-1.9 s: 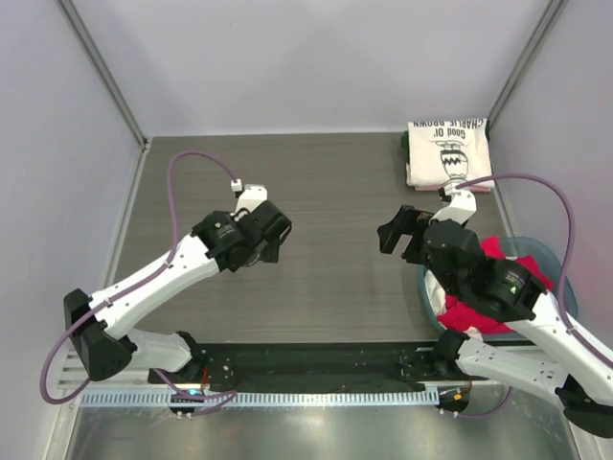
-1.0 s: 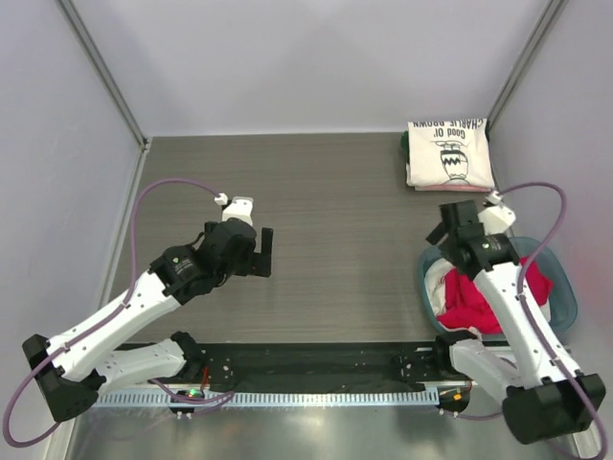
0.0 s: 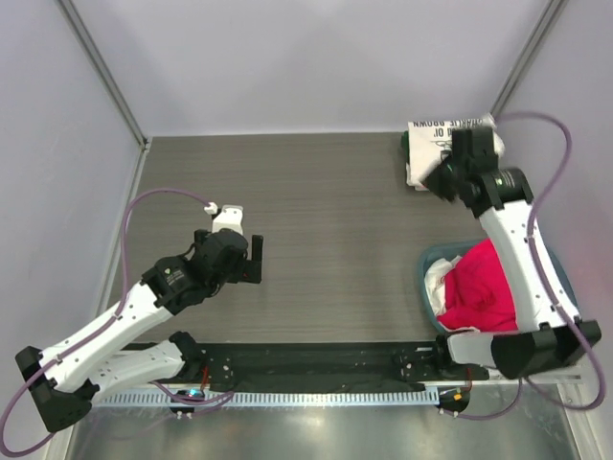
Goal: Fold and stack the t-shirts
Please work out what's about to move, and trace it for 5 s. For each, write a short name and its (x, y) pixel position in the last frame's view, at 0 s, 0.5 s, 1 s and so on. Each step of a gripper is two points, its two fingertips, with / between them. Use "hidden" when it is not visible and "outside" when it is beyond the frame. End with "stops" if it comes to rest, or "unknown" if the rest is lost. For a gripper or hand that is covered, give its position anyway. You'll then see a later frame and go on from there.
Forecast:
red t-shirt: (489, 287) (489, 287) (491, 289) (485, 279) (389, 194) (317, 202) (297, 228) stops
robot's left gripper: (221, 259)/(258, 262) (213, 257)/(250, 258) (213, 257)/(251, 259) (212, 257)/(250, 258) (209, 256)/(246, 256) (202, 256)/(240, 254) (205, 276)/(241, 269) (189, 293)/(216, 272) (193, 293)/(218, 270) (195, 308)/(217, 285) (197, 305)/(218, 282)
robot's right gripper: (423, 183)/(423, 183) (402, 151)/(433, 175) (451, 281)/(476, 309) (471, 244)/(472, 246) (355, 102)/(357, 103) (384, 224)/(403, 249) (396, 251)/(417, 276) (420, 264)/(440, 292) (394, 236)/(417, 258) (339, 247)/(362, 254) (342, 253)/(355, 254)

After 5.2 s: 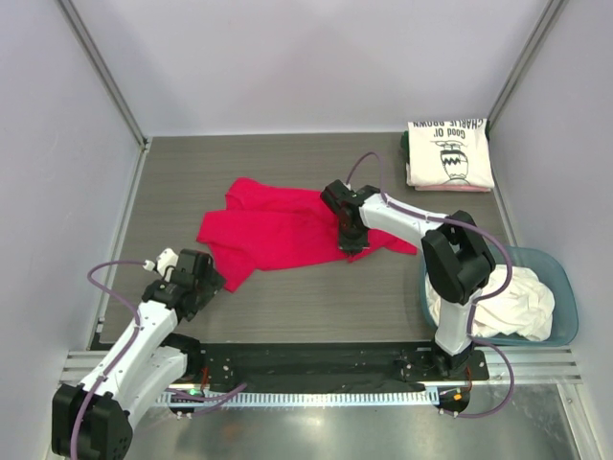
red t-shirt: (297, 228) (297, 228) (297, 228) (300, 225) (292, 224) (234, 244) (263, 258) (294, 280) (294, 277) (293, 274) (288, 252)
robot's left gripper: (197, 305)/(218, 282) (202, 306)/(221, 282) (222, 281)/(229, 271) (213, 229)/(214, 229) (139, 179)/(139, 179) (57, 180)/(57, 180) (123, 103)/(127, 102) (199, 204)/(222, 193) (194, 220)/(218, 208) (210, 246)/(231, 235) (205, 222)/(223, 210)
robot's right gripper: (351, 254)/(352, 254) (367, 228)/(367, 228) (384, 242)/(384, 242) (394, 226)/(394, 226) (410, 185)/(410, 185) (445, 205)/(445, 205) (440, 155)/(440, 155) (391, 183)/(421, 197) (370, 205)/(400, 218) (361, 227)/(389, 237) (351, 199)/(378, 208)

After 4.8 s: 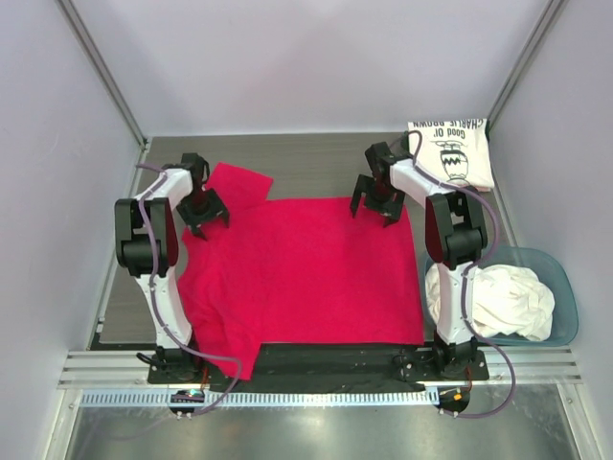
red t-shirt: (292, 270) (281, 225) (281, 224) (281, 224) (281, 224) (281, 224) (281, 224) (281, 224) (283, 223) (286, 220) (286, 213)
robot's left gripper: (207, 238)/(226, 227) (203, 190)/(220, 178) (172, 207)/(197, 187) (187, 310)/(209, 284) (197, 328)/(209, 311) (200, 314)/(202, 312) (202, 310)/(202, 310) (203, 306)/(203, 306) (201, 298)/(201, 298) (198, 266)/(198, 266) (203, 210)/(203, 210)
robot's right gripper: (356, 217)/(384, 226) (340, 170)/(365, 181) (344, 159)/(372, 171) (369, 239)/(396, 253) (371, 244)/(398, 259) (378, 251)/(406, 267) (377, 268)/(404, 283) (388, 273)/(400, 279) (397, 279)/(399, 280) (395, 271)/(395, 271) (391, 232)/(391, 232)

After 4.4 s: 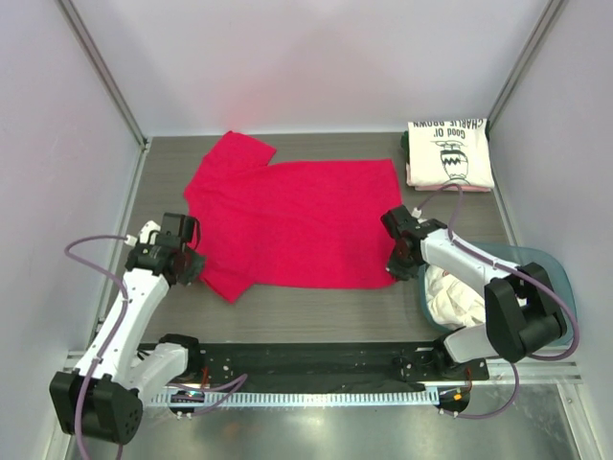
red t-shirt: (285, 221) (286, 214) (287, 206) (287, 199) (287, 199) (287, 199) (286, 195) (282, 191) (281, 212) (280, 233) (280, 244)
robot's left gripper: (198, 270)/(198, 270) (202, 214)/(202, 214) (209, 185)/(209, 185) (191, 187)/(217, 173) (174, 259)/(194, 236) (180, 252)/(194, 231) (187, 237)/(187, 237) (156, 214)/(156, 214) (163, 294)/(165, 289) (147, 278)/(161, 248) (170, 185)/(191, 169)
robot's right gripper: (396, 278)/(396, 278) (391, 236)/(391, 236) (393, 212)/(393, 212) (382, 189)/(410, 200) (385, 243)/(410, 254) (384, 242)/(403, 250) (393, 238)/(396, 240) (397, 223)/(397, 223) (396, 274)/(397, 275) (382, 264)/(407, 275) (368, 232)/(393, 241)

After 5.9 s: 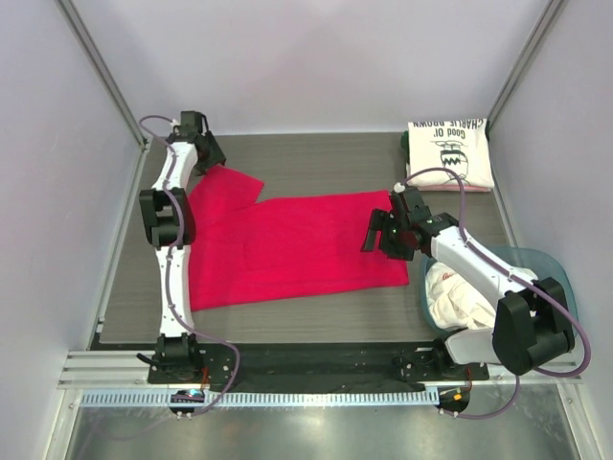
robot's left gripper: (207, 172)/(222, 164) (210, 169)/(210, 169) (206, 168)/(206, 168) (206, 168)/(206, 168) (206, 168)/(206, 168) (203, 182)/(203, 182) (190, 193)/(191, 192) (188, 171)/(201, 163) (204, 173)/(216, 166) (211, 168)/(211, 168) (198, 169)/(198, 169)
robot's right gripper: (363, 249)/(387, 256) (366, 246)/(390, 251) (381, 190)/(398, 196) (377, 190)/(391, 194) (383, 190)/(384, 190) (381, 194)/(382, 194) (384, 209)/(384, 209) (380, 208)/(381, 208) (377, 214)/(378, 214) (377, 217)/(378, 217) (378, 208)/(379, 208)

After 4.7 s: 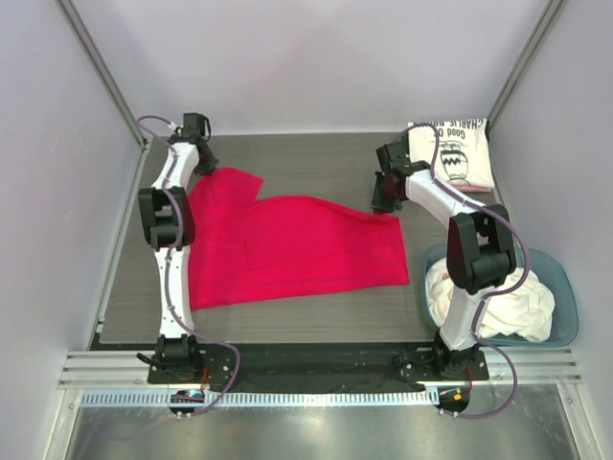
red t-shirt: (278, 245) (280, 249) (283, 258) (283, 262) (284, 264) (284, 262) (285, 251) (278, 250) (275, 250) (275, 250) (280, 245)
robot's left gripper: (209, 172)/(209, 172) (188, 171)/(188, 171) (181, 214)/(181, 214) (174, 251)/(174, 251) (156, 273)/(165, 260) (188, 280)/(195, 270) (200, 266)/(205, 258) (263, 167)/(272, 158) (239, 145)/(259, 132) (224, 258)/(242, 245) (220, 278)/(238, 265)
robot's right gripper: (377, 211)/(378, 211) (381, 210)/(381, 210) (393, 214)/(394, 214) (397, 225)/(397, 225) (391, 228)/(419, 239) (361, 225)/(386, 231) (360, 248)/(385, 253) (275, 334)/(302, 325) (275, 285)/(303, 282) (272, 259)/(295, 262) (285, 246)/(306, 253)

